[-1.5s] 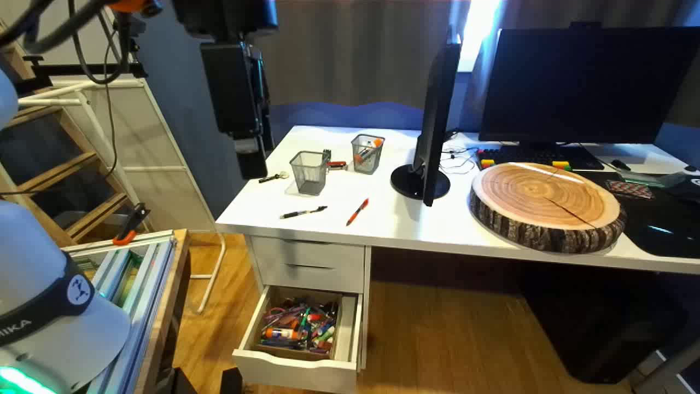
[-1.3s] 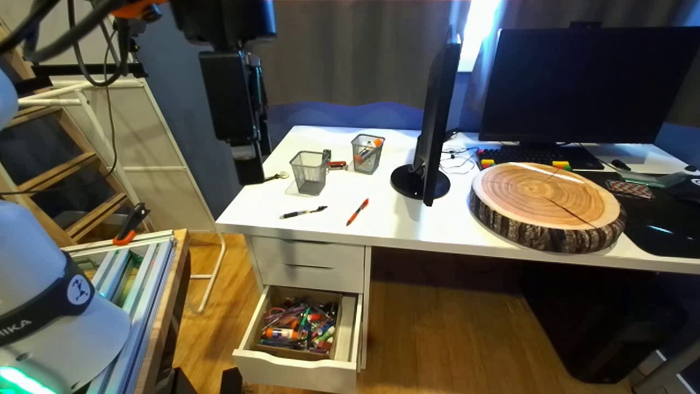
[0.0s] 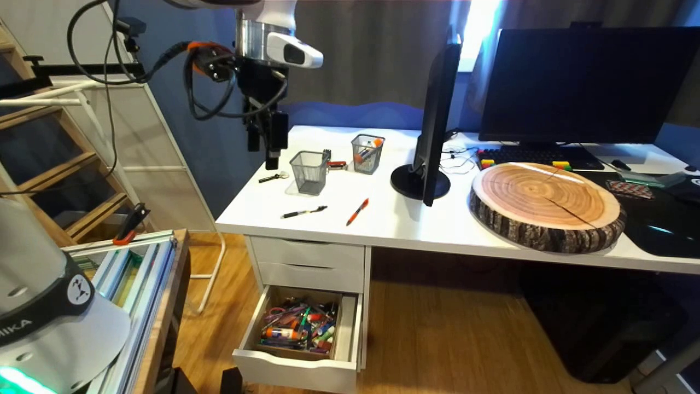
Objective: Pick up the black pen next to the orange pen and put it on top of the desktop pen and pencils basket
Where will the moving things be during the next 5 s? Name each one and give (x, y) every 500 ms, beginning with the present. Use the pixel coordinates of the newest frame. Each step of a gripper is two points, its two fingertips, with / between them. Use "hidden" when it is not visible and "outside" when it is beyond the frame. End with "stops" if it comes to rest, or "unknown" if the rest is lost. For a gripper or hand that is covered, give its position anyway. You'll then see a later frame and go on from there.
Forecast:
gripper: (273, 169)/(256, 152) (274, 179)/(257, 163) (275, 180)/(257, 164) (286, 191)/(265, 175) (296, 205)/(276, 188) (300, 214)/(281, 196) (301, 218)/(286, 204) (306, 220)/(289, 204) (300, 219)/(293, 212) stops

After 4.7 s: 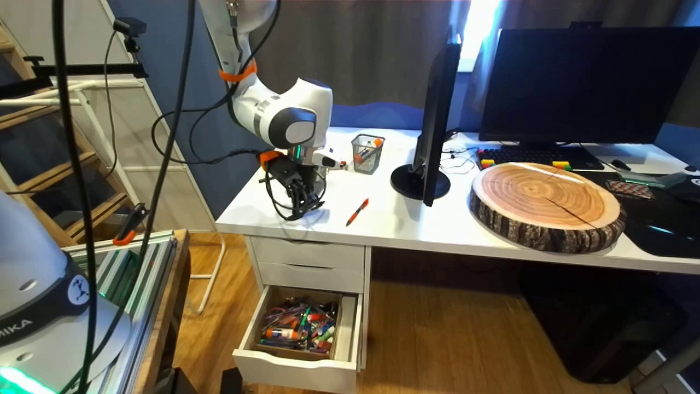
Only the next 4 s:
black pen: (305, 211) (303, 198) (299, 183) (290, 153) (297, 145) (299, 151) (301, 158) (303, 165) (305, 171)
gripper: (300, 216)/(296, 213) (301, 214)/(298, 212) (295, 187)/(292, 185) (286, 153)/(283, 152) (297, 149)/(293, 148) (302, 155)/(298, 154) (304, 157)/(300, 156) (305, 159)/(300, 158) (315, 157)/(295, 153)

